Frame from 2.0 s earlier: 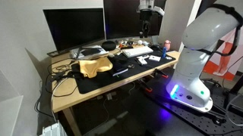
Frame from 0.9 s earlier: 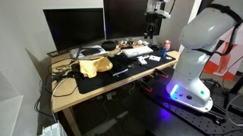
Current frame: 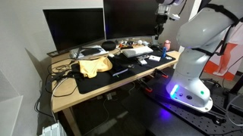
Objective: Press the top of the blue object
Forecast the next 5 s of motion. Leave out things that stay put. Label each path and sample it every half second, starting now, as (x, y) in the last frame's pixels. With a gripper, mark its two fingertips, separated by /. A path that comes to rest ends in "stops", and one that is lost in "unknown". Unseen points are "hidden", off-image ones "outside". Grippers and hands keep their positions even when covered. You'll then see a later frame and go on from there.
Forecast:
gripper: (156, 39)/(156, 40) (160, 39)/(160, 39) (162, 39)/(162, 39) (163, 40)/(163, 40) (163, 40)/(163, 40) (163, 41)/(163, 41) (165, 42)/(165, 42) (166, 43)/(166, 43) (167, 45)/(167, 45) (166, 46)/(166, 46) (166, 47)/(166, 47)

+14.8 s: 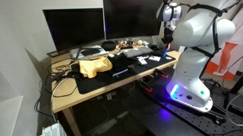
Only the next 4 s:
gripper: (167, 47)/(167, 47) (167, 47)/(167, 47) (167, 47)/(167, 47) (167, 47)/(167, 47) (167, 46)/(167, 46) (170, 42)/(170, 42) (174, 39)/(171, 39) (176, 37)/(170, 37) (177, 35)/(171, 35)

